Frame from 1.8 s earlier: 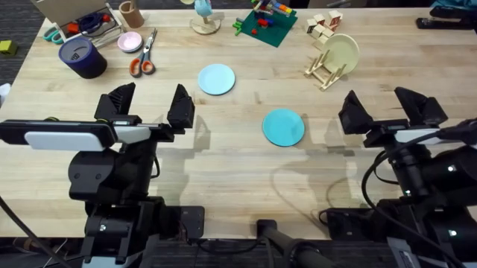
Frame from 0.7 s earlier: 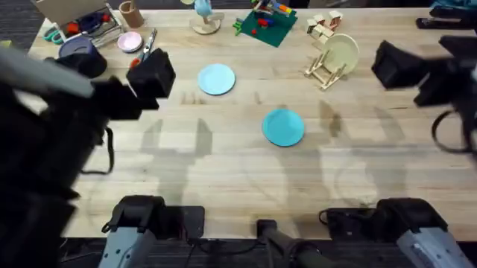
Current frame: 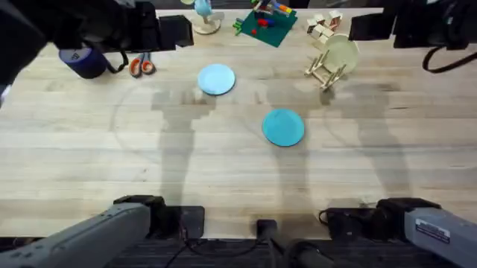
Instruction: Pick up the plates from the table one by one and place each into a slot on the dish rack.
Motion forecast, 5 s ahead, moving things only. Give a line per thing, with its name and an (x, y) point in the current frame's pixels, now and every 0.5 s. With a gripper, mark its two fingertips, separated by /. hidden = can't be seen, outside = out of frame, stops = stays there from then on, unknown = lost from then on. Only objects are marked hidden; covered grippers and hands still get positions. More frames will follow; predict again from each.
robot's left gripper: (138, 43)/(179, 39) (149, 42)/(175, 40) (180, 42)/(180, 42) (196, 61)/(196, 61) (204, 72)/(204, 72) (207, 75)/(207, 75) stops
robot's right gripper: (357, 32)/(401, 30) (357, 31)/(401, 29) (357, 31)/(401, 29) (357, 31)/(401, 29) (357, 31)/(401, 29) (357, 31)/(401, 29) (357, 31)/(401, 29) (357, 31)/(401, 29) (357, 31)/(401, 29) (334, 35)/(372, 32) (271, 47)/(302, 47)

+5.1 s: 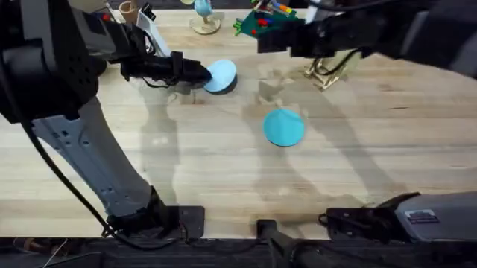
light blue plate: (219, 76) (219, 76) (219, 76) (219, 75) (218, 74) (240, 65) (293, 63) (329, 57) (345, 54) (379, 22) (372, 24)
robot's left gripper: (209, 75)/(209, 75) (209, 75)/(209, 75) (209, 75)/(209, 75) (209, 75)/(209, 75) (208, 76)/(208, 76) (197, 76)/(197, 76) (206, 67)/(206, 67) (224, 86)/(224, 86) (204, 78)/(244, 96) stops
robot's right gripper: (263, 48)/(293, 49) (231, 65)/(256, 68) (222, 67)/(242, 75) (222, 73)/(229, 77) (225, 74)/(225, 74) (247, 64)/(247, 64) (302, 48)/(302, 48) (335, 52)/(335, 52) (352, 48)/(352, 48) (386, 14)/(387, 14) (380, 17)/(380, 17)

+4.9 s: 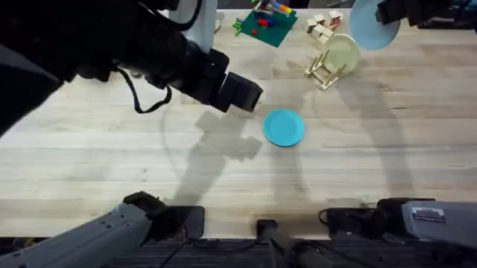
light blue plate: (375, 22) (359, 33) (347, 42) (340, 48) (337, 53) (335, 57) stops
robot's left gripper: (204, 77)/(244, 95) (204, 77)/(244, 95) (204, 77)/(244, 95) (204, 77)/(244, 95) (204, 77)/(244, 95) (204, 77)/(244, 95) (205, 76)/(245, 93) (205, 76)/(245, 93) (206, 76)/(244, 93) (252, 89)/(252, 89) (274, 90)/(274, 90)
robot's right gripper: (382, 14)/(382, 14) (365, 28)/(365, 28) (349, 39)/(349, 39) (344, 45)/(344, 45) (343, 45)/(344, 44) (341, 46)/(346, 42) (357, 36)/(389, 12) (371, 57)/(414, 38) (365, 102)/(406, 88) (363, 108)/(404, 95) (363, 108)/(404, 96)

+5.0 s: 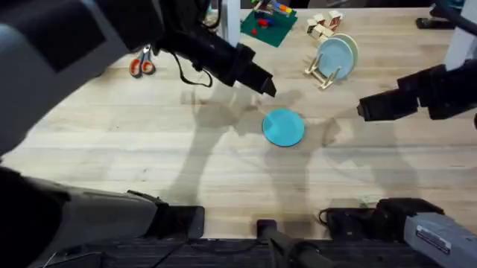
robot's left gripper: (274, 90)/(274, 90) (273, 109)/(273, 109) (273, 116)/(273, 116) (273, 119)/(273, 119) (274, 118)/(274, 118) (278, 123)/(278, 123) stops
robot's right gripper: (363, 108)/(404, 96) (363, 111)/(404, 99) (363, 111)/(404, 99) (363, 111)/(404, 99) (363, 111)/(404, 99) (363, 111)/(404, 99) (361, 112)/(403, 103) (330, 113)/(362, 114) (309, 119)/(333, 127) (303, 122)/(324, 133) (301, 120)/(319, 132)

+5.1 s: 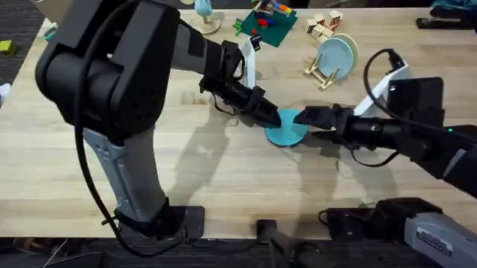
teal plate: (287, 127) (287, 127) (285, 127) (288, 124) (303, 111) (338, 84) (357, 61) (365, 50) (382, 31) (398, 9) (389, 11)
robot's left gripper: (280, 123)/(280, 123) (280, 123)/(280, 123) (279, 122)/(279, 122) (274, 121)/(274, 121) (250, 96)/(250, 96) (228, 84)/(228, 84) (209, 78)/(210, 78) (187, 68)/(228, 92) stops
robot's right gripper: (297, 121)/(315, 133) (285, 122)/(295, 128) (289, 125)/(290, 125) (288, 123)/(289, 124) (301, 121)/(301, 121) (342, 80)/(342, 80) (361, 55)/(361, 55) (362, 48)/(362, 48) (397, 22)/(397, 22) outside outside

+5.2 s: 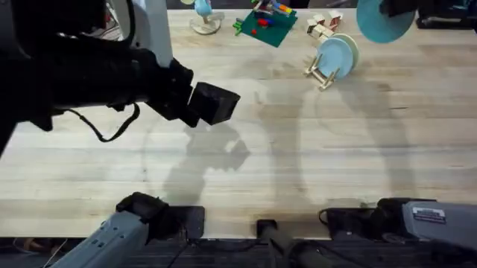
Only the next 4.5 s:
teal plate: (386, 11) (364, 26) (349, 41) (341, 45) (338, 49) (336, 53) (332, 58) (329, 63) stops
robot's right gripper: (386, 6)/(386, 6) (364, 21)/(364, 21) (348, 37)/(348, 37) (340, 40)/(340, 40) (335, 45)/(336, 45) (333, 49)/(334, 49) (332, 50)/(333, 49) (332, 51)/(335, 48) (347, 37)/(355, 31) (358, 53)/(397, 30)

